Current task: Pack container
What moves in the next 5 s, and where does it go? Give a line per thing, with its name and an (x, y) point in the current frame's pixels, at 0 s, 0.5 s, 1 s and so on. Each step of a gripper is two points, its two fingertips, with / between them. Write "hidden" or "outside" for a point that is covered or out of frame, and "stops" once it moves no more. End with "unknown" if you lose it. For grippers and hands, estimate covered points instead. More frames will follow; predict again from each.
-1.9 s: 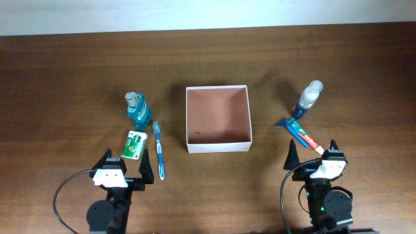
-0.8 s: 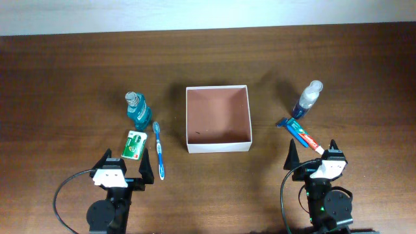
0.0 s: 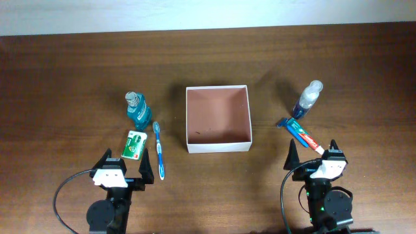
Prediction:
clear bottle with purple liquid: (307, 100) (307, 100) (307, 100) (307, 100) (307, 100) (307, 100) (307, 100) (306, 100) (306, 103) (290, 86) (256, 93)
robot's right gripper: (293, 140)/(327, 142) (315, 107)/(356, 113) (317, 47)/(357, 56) (334, 52)/(370, 68) (319, 77)/(337, 86) (309, 80)/(326, 89) (305, 84)/(318, 91) (308, 86)/(314, 90) (307, 89)/(314, 92) (290, 71)/(297, 73) (250, 78)/(258, 78)

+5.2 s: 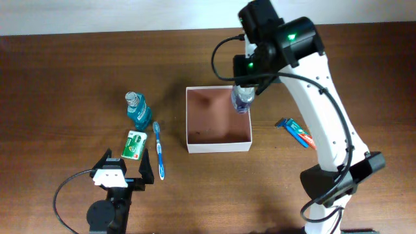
robot's right gripper: (241, 80)/(248, 80) (237, 81)/(244, 80) (236, 83)/(243, 83) (234, 83)/(241, 83) (233, 83)/(244, 83) (235, 86)/(251, 85) (297, 64)/(315, 65) (321, 78)/(345, 81) (319, 124)/(339, 126) (295, 131)/(307, 128) (286, 135)/(293, 132)

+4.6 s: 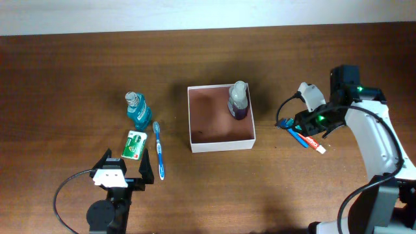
blue razor: (292, 131) (292, 131) (292, 131) (292, 131) (292, 131) (292, 131) (292, 133) (291, 136) (279, 129) (268, 129) (249, 129)
robot's right gripper: (293, 128)/(303, 125) (286, 136)/(292, 133) (283, 138)/(290, 135) (281, 134)/(288, 131) (287, 130)/(295, 126) (287, 133)/(293, 130) (286, 137)/(292, 134) (290, 137)/(290, 136) (284, 126)/(284, 126) (266, 130)/(267, 130) (249, 132)/(249, 132)

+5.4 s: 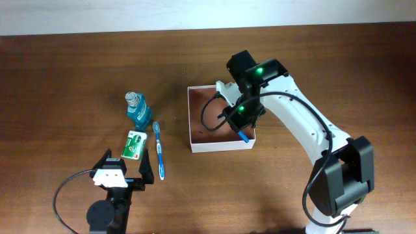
blue razor: (234, 127) (232, 118) (228, 136) stops
red and green toothpaste tube: hidden hidden hidden (305, 136) (305, 136) (305, 136) (302, 133) (289, 116) (275, 99) (228, 98) (220, 115)
robot's right gripper: (232, 126)/(232, 126) (230, 119)/(230, 119) (230, 125)/(235, 119) (273, 107)/(280, 104) (307, 116)/(320, 115) (302, 140)/(313, 139) (306, 142)/(308, 142) (310, 133)/(310, 133) (275, 106)/(275, 106) (232, 107)/(232, 107) (226, 119)/(227, 119)

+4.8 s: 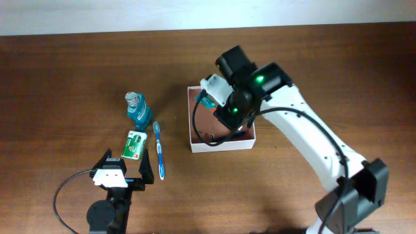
red and green toothpaste tube: (218, 112) (222, 119) (226, 127) (224, 122) stops
teal mouthwash bottle: (138, 111) (138, 111) (138, 111) (138, 111) (138, 111) (138, 111) (138, 111) (138, 111) (138, 111) (139, 112) (153, 100)
robot's left gripper: (112, 150)/(145, 150) (112, 150)/(145, 150) (112, 150)/(145, 150) (112, 150)/(145, 150) (112, 150)/(145, 150) (112, 150)/(145, 150) (105, 151)/(140, 148) (97, 90)/(137, 96) (119, 87)/(150, 93) (131, 98)/(147, 100) (131, 99)/(140, 100)
robot's right gripper: (224, 117)/(224, 117) (226, 122)/(226, 122) (230, 132)/(233, 128) (226, 120)/(231, 114) (281, 80)/(294, 75) (342, 77)/(377, 85) (354, 71)/(389, 83) stops

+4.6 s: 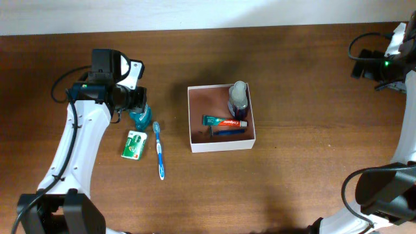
teal mouthwash bottle: (139, 112) (157, 97) (175, 82) (200, 81) (202, 87) (204, 92) stops
robot's left gripper: (132, 98)/(145, 100) (130, 98)/(139, 99) (145, 56)/(154, 59) (197, 69)/(204, 76) (202, 76)/(206, 84) (206, 79)/(209, 87) (207, 78)/(210, 86) (205, 66)/(217, 88) (164, 64)/(188, 80) (125, 108)/(153, 112) (127, 133)/(154, 135)

